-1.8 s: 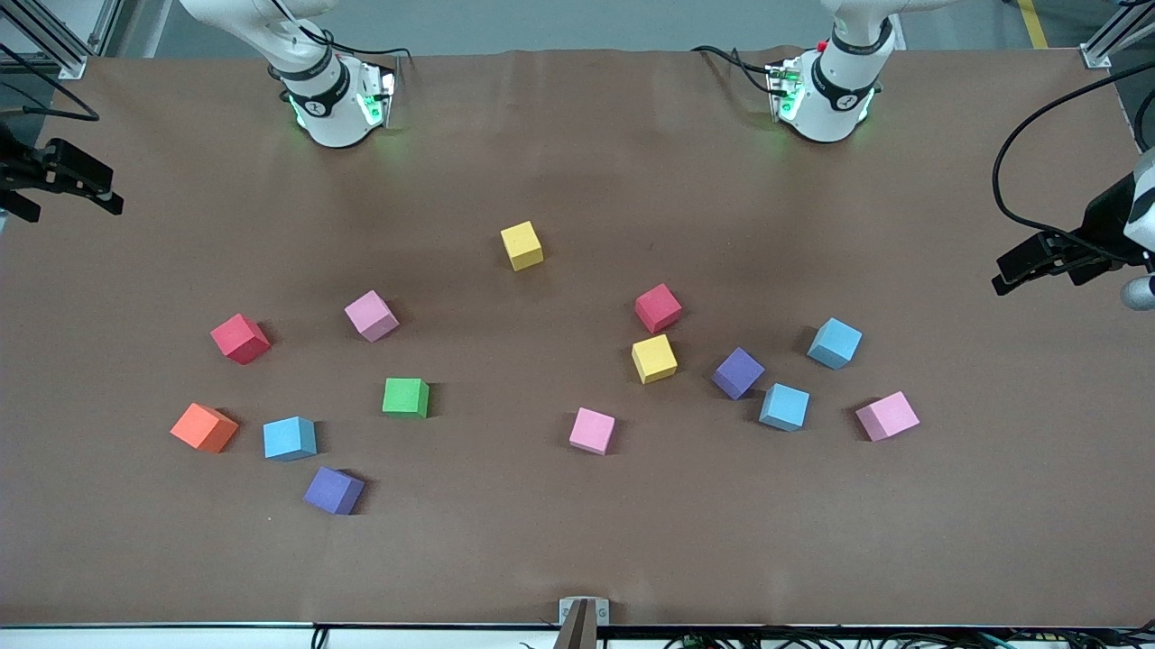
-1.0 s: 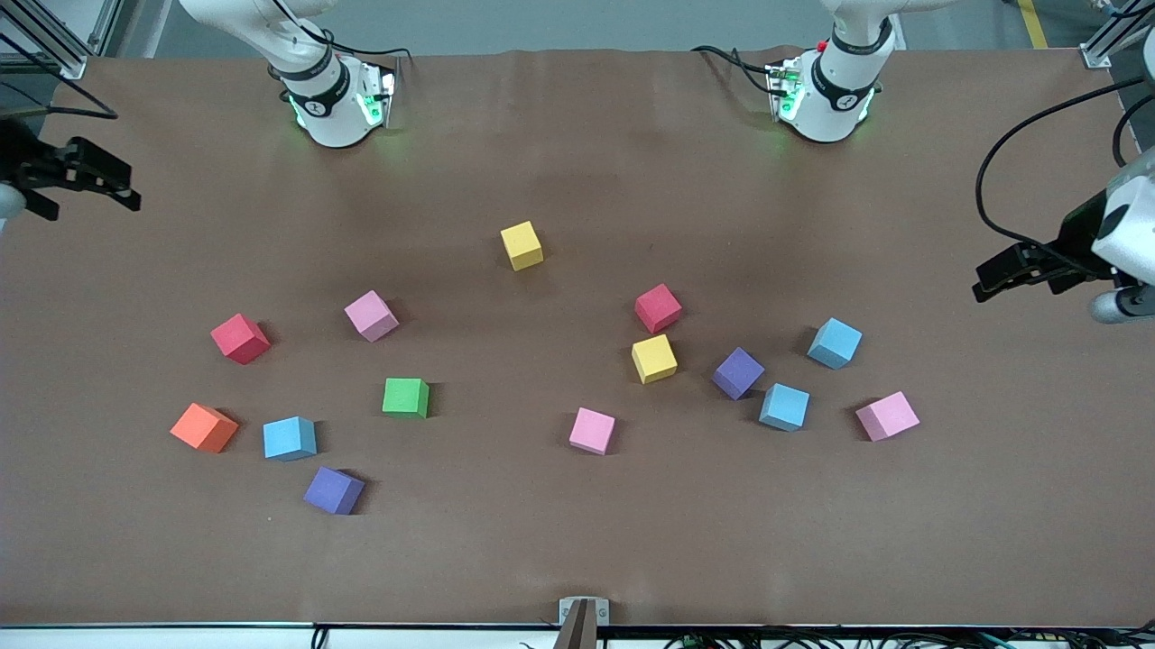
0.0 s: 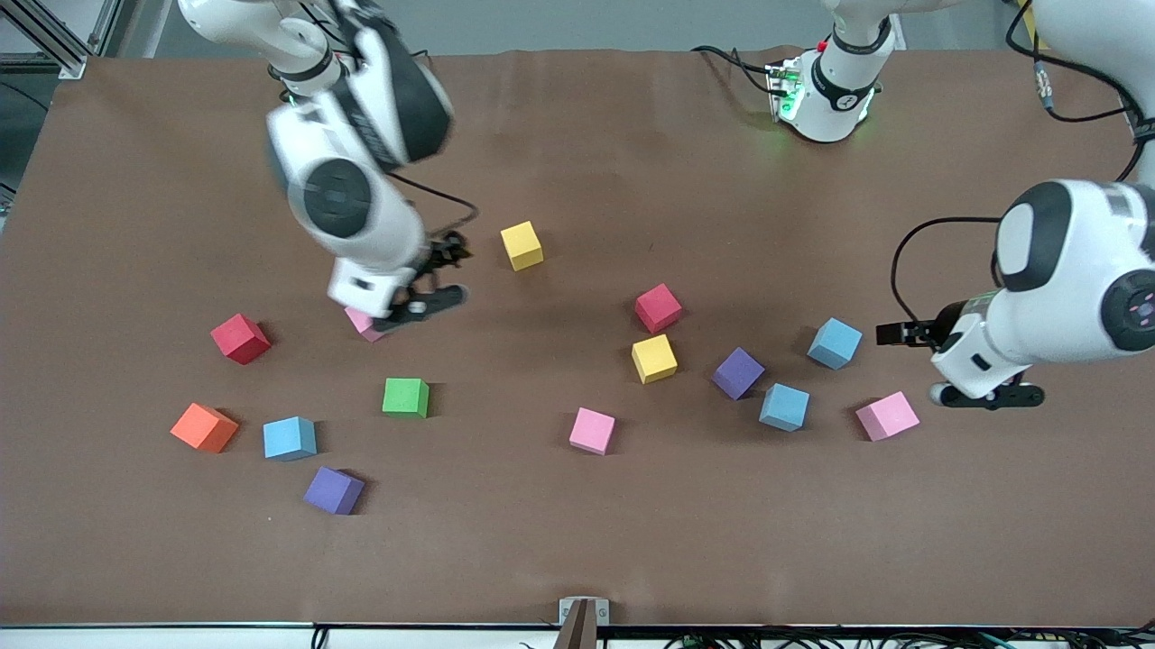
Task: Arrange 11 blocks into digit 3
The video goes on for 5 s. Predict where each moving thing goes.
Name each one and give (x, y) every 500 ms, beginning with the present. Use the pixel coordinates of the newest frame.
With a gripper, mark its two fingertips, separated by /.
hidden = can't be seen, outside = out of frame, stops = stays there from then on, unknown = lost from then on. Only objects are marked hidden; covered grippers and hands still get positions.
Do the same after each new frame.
yellow cube: (522, 245) (522, 245) (522, 245) (522, 245) (522, 245) (523, 245) (532, 243) (544, 238) (553, 236) stops
robot's left gripper: (882, 339)/(940, 338) (836, 344)/(889, 347) (829, 334)/(879, 344) (819, 326)/(866, 339) (819, 328)/(865, 345) (816, 328)/(861, 346) (813, 329)/(856, 346) (815, 331)/(857, 348) (816, 333)/(852, 347) (821, 338)/(847, 348) (831, 355)/(860, 365)
robot's right gripper: (401, 282)/(456, 263) (492, 272)/(539, 255) (507, 261)/(550, 247) (498, 259)/(541, 244) (504, 251)/(545, 237) (503, 257)/(534, 247) (515, 252)/(542, 247) (532, 234)/(560, 232) (540, 236)/(567, 237) stops

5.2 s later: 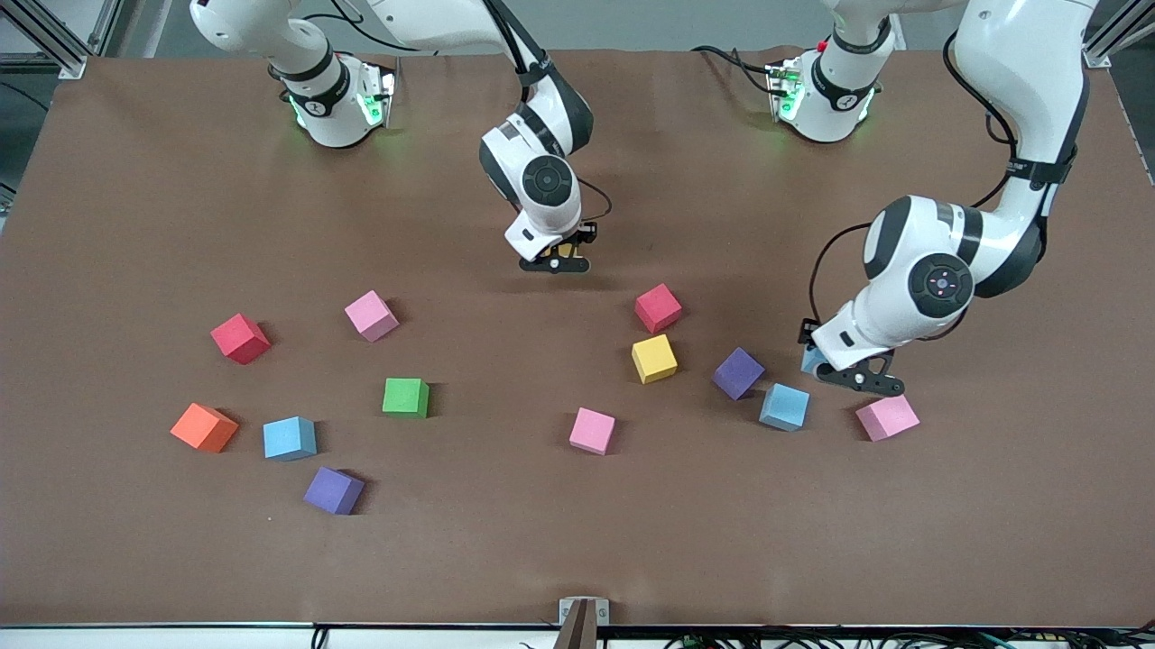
light blue cube: (825, 353) (799, 346) (774, 337) (749, 330) (702, 306) (637, 273) (610, 255) (603, 246) stops
robot's left gripper: (811, 347)/(841, 353) (783, 343)/(813, 334) (761, 339)/(783, 320) (744, 345)/(759, 320) (691, 322)/(696, 293) (617, 281)/(620, 253) (604, 275)/(606, 248) (586, 259)/(586, 233) (600, 257)/(598, 232) (596, 252)/(595, 227) (595, 261)/(594, 237)
robot's right gripper: (546, 241)/(575, 241) (538, 239)/(581, 240) (526, 246)/(573, 252) (446, 295)/(497, 307) (333, 353)/(384, 367) (310, 379)/(359, 390) (338, 382)/(387, 389) (363, 392)/(412, 396) (376, 392)/(423, 394) stops

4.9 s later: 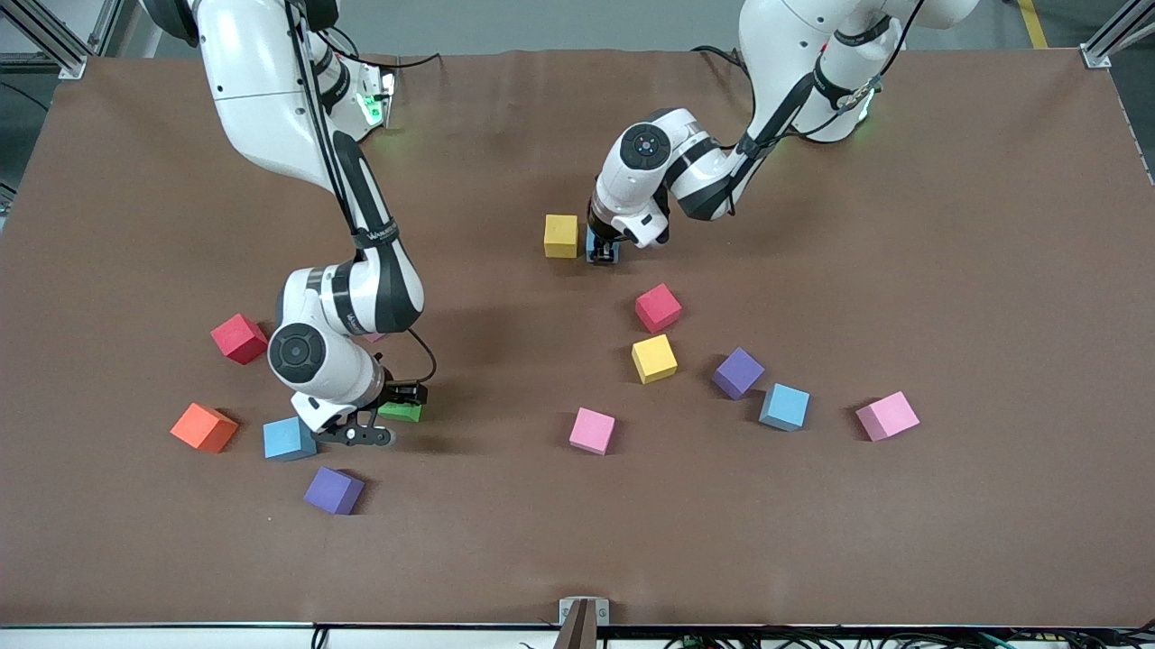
green cube: (401, 400) (408, 400) (411, 389) (410, 357) (436, 320) (458, 293) (462, 285) (466, 275) (469, 267) (498, 249) (509, 245)
robot's right gripper: (376, 398)/(416, 400) (389, 399)/(419, 400) (396, 388)/(424, 388) (391, 351)/(418, 359) (414, 307)/(436, 326) (458, 278)/(470, 303) (454, 273)/(460, 300) (461, 262)/(464, 289) (467, 253)/(468, 280) (497, 236)/(498, 263) (511, 228)/(513, 253)

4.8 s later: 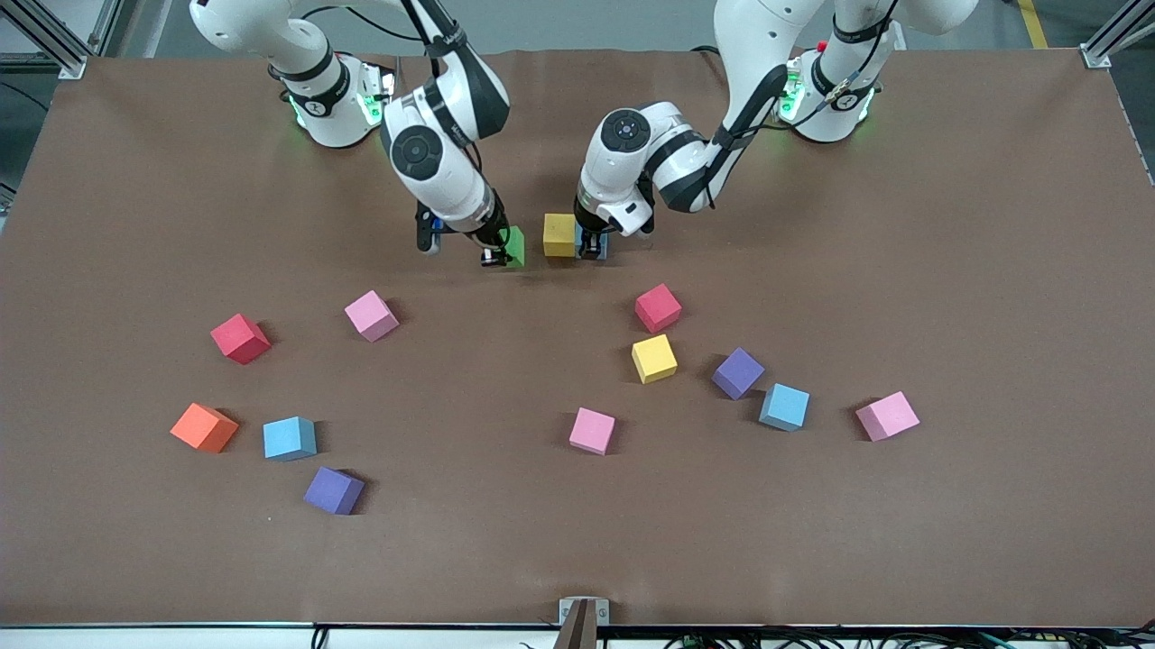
robot's left gripper: (584, 255)/(583, 232) (584, 255)/(584, 224) (585, 257)/(585, 218) (585, 253)/(585, 214) (587, 248)/(588, 207) (604, 267)/(605, 225) (632, 312)/(640, 270) (631, 322)/(656, 286) (634, 314)/(668, 284) (644, 313)/(681, 285) (642, 311)/(679, 284)

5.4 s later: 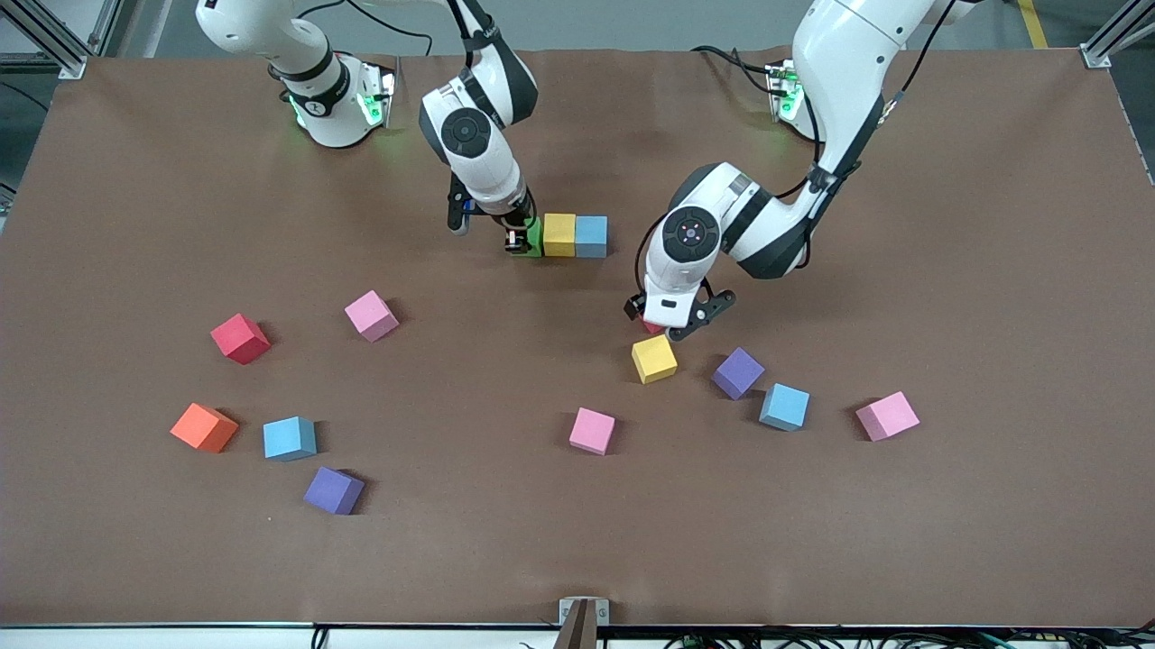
red cube: (657, 308) (657, 308) hidden hidden hidden hidden hidden hidden hidden (655, 331) (662, 346)
robot's left gripper: (641, 311)/(679, 285) (639, 312)/(677, 286) (638, 316)/(676, 291) (640, 320)/(678, 295) (638, 318)/(676, 294) (637, 317)/(675, 293) (637, 318)/(673, 295) (640, 319)/(664, 302) (646, 320)/(668, 298) (645, 339)/(655, 310) (652, 359)/(659, 328)
robot's right gripper: (526, 223)/(526, 247) (527, 223)/(526, 247) (528, 211)/(526, 252) (527, 209)/(526, 250) (527, 206)/(526, 248) (502, 208)/(503, 255) (431, 254)/(446, 303) (334, 313)/(362, 357) (276, 348)/(315, 382) (276, 384)/(317, 412) (291, 391)/(338, 403)

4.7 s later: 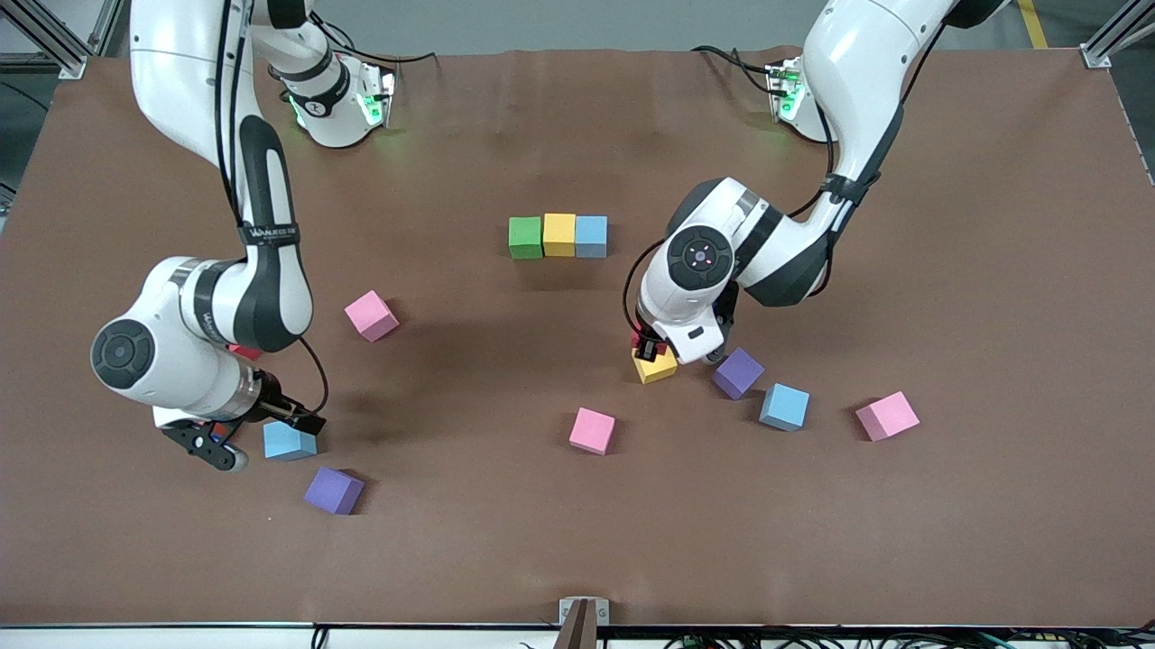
red cube: (653, 337) (668, 352) (668, 352) (670, 351) (671, 350) (671, 350) (678, 354) stops
light blue cube: (289, 438) (289, 438) (289, 438) (291, 438) (291, 438) (291, 438) (291, 439) (316, 428) (367, 408) (447, 370) (503, 328)
robot's left gripper: (643, 347)/(651, 317) (659, 364)/(665, 332) (657, 363)/(663, 331) (661, 362)/(667, 330) (663, 362)/(669, 330) (663, 362)/(669, 330) (670, 366)/(675, 334) stops
robot's right gripper: (277, 399)/(319, 423) (292, 396)/(340, 405) (258, 430)/(310, 433) (257, 452)/(308, 438) (259, 465)/(307, 451) (258, 464)/(306, 450) (266, 456)/(306, 444) (282, 449)/(311, 439) (351, 421)/(380, 413) (444, 380)/(476, 377) (484, 328)/(513, 327)

